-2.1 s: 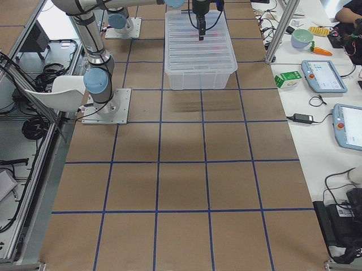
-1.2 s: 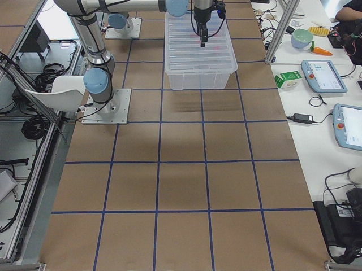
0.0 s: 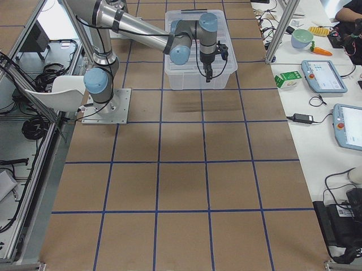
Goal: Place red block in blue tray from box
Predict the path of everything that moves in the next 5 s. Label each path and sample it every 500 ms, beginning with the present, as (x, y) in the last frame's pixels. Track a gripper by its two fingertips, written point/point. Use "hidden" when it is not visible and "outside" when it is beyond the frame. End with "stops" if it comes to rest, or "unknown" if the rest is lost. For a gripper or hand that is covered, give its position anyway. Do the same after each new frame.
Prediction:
clear plastic box lid: (200, 41) (200, 45) (200, 52) (200, 59) (200, 63) stops
right gripper: (208, 82)/(209, 79) (211, 90)/(211, 87) (211, 99)/(212, 95) (211, 108)/(212, 105) (211, 112)/(212, 109) (211, 111)/(213, 108) (214, 106)/(216, 103) (211, 89)/(214, 85) (205, 70)/(208, 65) (204, 57)/(206, 52) (205, 45)/(206, 40)
left gripper: outside outside outside outside outside (192, 28)/(192, 24) (192, 31)/(193, 27) (194, 34)/(194, 30) (196, 36)/(196, 33) (197, 35)/(197, 32) (197, 32)/(197, 30)

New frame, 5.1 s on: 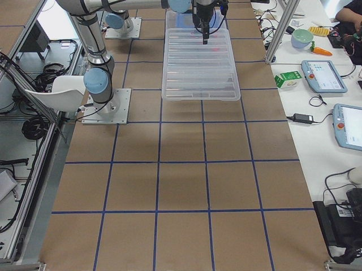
clear plastic box lid: (200, 63) (200, 63) (200, 63) (200, 63) (200, 63) (200, 63) (200, 63) (200, 63) (200, 62) (200, 59) (200, 50)
red block: hidden hidden hidden hidden (193, 12) hidden (195, 4) hidden hidden hidden hidden
right gripper: (205, 44)/(206, 39) (205, 45)/(207, 40) (207, 48)/(209, 42) (209, 50)/(211, 45) (211, 53)/(214, 48) (214, 78)/(218, 72) (210, 104)/(215, 100) (204, 118)/(208, 115) (201, 119)/(205, 117) (202, 113)/(205, 111) (205, 101)/(209, 99)
left gripper: (197, 32)/(197, 30) (197, 32)/(197, 30) (196, 27)/(196, 25) (195, 20)/(195, 18) (194, 14)/(194, 11) outside (195, 6)/(195, 3) (197, 8)/(197, 6) outside outside outside

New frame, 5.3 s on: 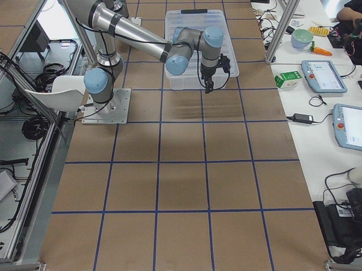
right gripper: (207, 93)/(211, 90) (210, 86)/(214, 83) (213, 79)/(216, 76) (210, 69)/(213, 65) (204, 56)/(206, 52) (199, 45)/(200, 39) stops

